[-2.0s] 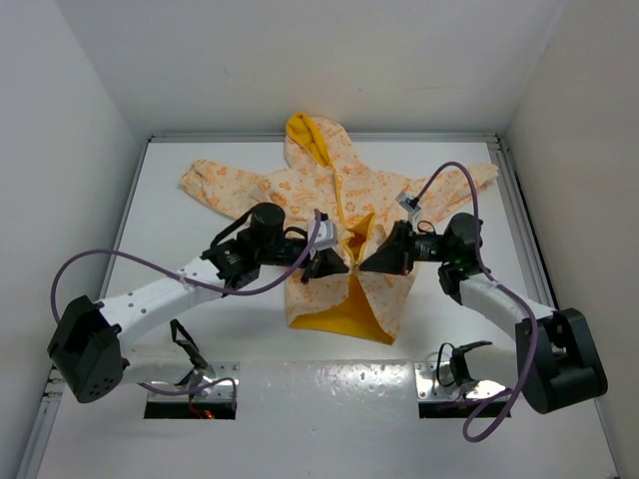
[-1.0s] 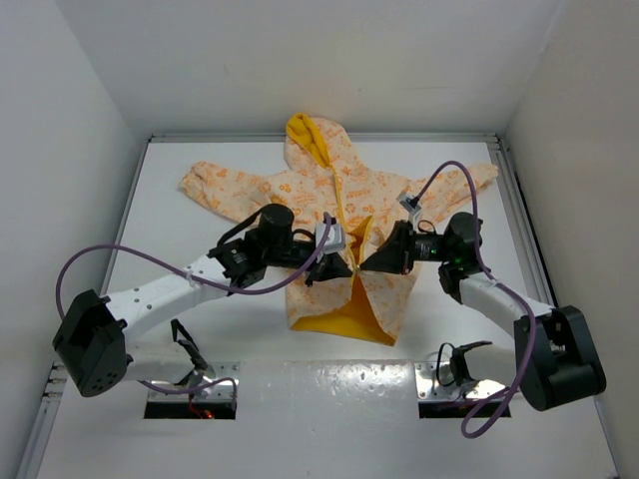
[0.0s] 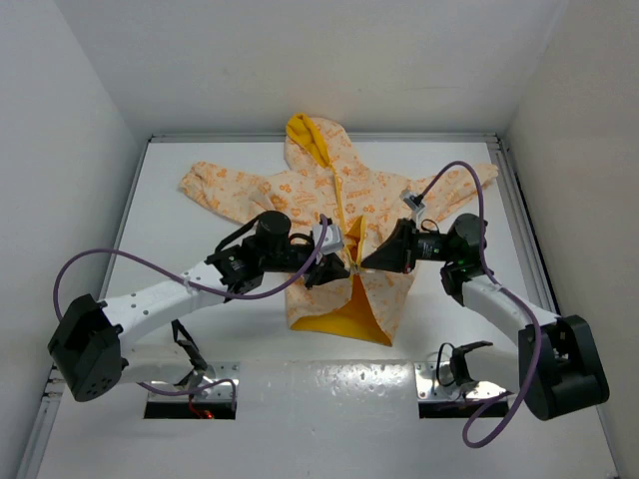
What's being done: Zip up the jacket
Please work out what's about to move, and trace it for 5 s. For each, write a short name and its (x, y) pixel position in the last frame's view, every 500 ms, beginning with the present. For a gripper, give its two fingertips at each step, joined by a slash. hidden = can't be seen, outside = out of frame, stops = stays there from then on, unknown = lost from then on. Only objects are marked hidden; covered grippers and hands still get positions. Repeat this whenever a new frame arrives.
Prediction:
robot's left gripper: (349, 272)/(350, 276) (328, 251)/(337, 274) (339, 274)/(343, 300) (350, 276)/(352, 291) (352, 276)/(354, 289) (351, 270)/(353, 281) stops

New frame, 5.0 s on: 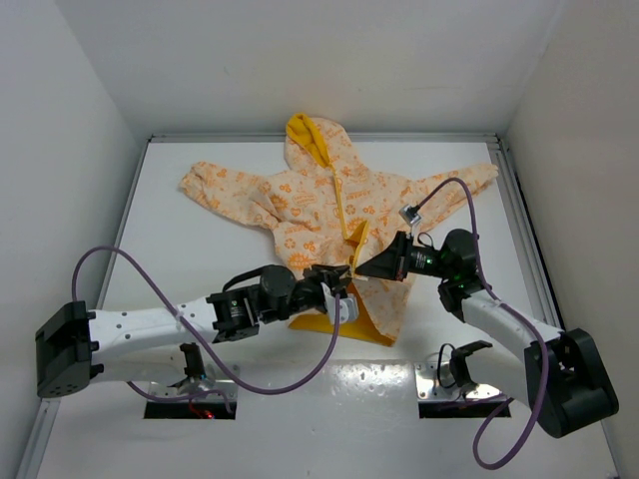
robot's left gripper: (350, 267)/(351, 277) (350, 266)/(351, 273) (350, 269)/(351, 277) (352, 264)/(354, 280) (351, 263)/(352, 277) (350, 266)/(351, 272) (351, 269)/(352, 273) (352, 275)/(352, 275) (353, 267)/(353, 267) (351, 262)/(351, 262) (343, 250)/(343, 250)
robot's right gripper: (356, 268)/(356, 268) (356, 268)/(356, 268) (356, 269)/(356, 269) (356, 271)/(356, 271) (355, 272)/(355, 272) (356, 273)/(356, 273) (354, 277)/(354, 277) (354, 278)/(354, 278) (355, 278)/(355, 278) (355, 282)/(355, 282) (373, 281)/(373, 278)

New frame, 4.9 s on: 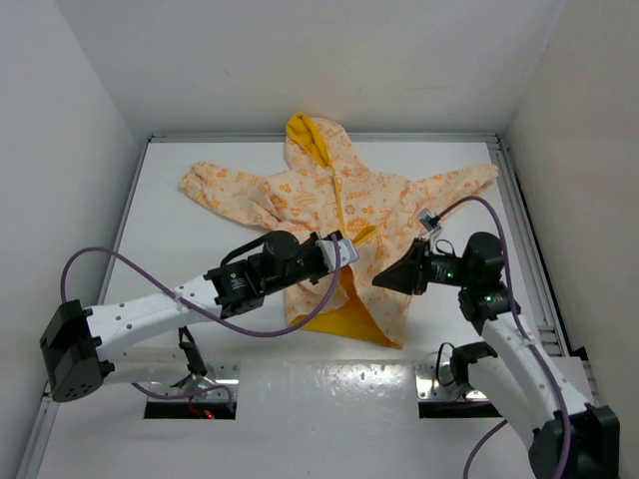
orange patterned jacket with yellow lining: (337, 222) (337, 222) (337, 222) (339, 219) (338, 207) stops
robot's left gripper: (343, 249)/(343, 249) (351, 250)/(351, 250) (349, 249)/(349, 249) (352, 251)/(352, 251) (365, 250)/(365, 250) (377, 256)/(377, 256) (380, 245)/(380, 245) stops
robot's right gripper: (372, 280)/(372, 278) (356, 309)/(356, 309) (394, 296)/(395, 296) (408, 283)/(408, 283) (391, 228)/(391, 228) (418, 225)/(424, 226) (381, 279)/(386, 280) (371, 265)/(377, 266) (369, 265)/(380, 265) (369, 262)/(373, 263) (378, 268)/(379, 267)

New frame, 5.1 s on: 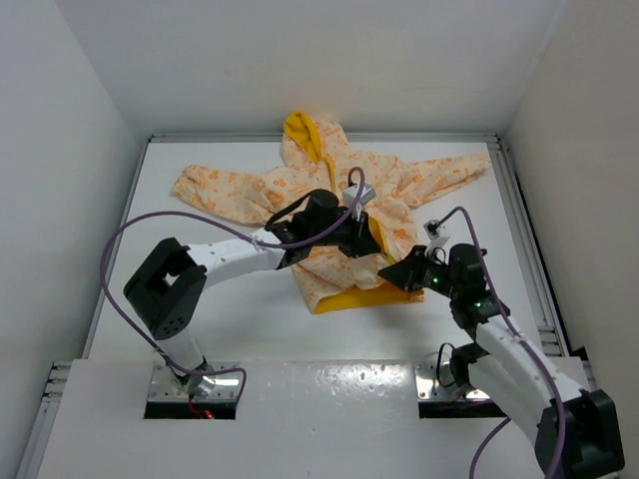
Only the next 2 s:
robot's left gripper: (378, 246)/(378, 246) (347, 220)/(347, 220) (304, 181)/(304, 181) (279, 138)/(279, 138) (261, 123)/(277, 130)
robot's right gripper: (380, 271)/(380, 271) (385, 286)/(386, 286) (404, 291)/(405, 291) (425, 286)/(426, 286) (408, 285)/(436, 282)

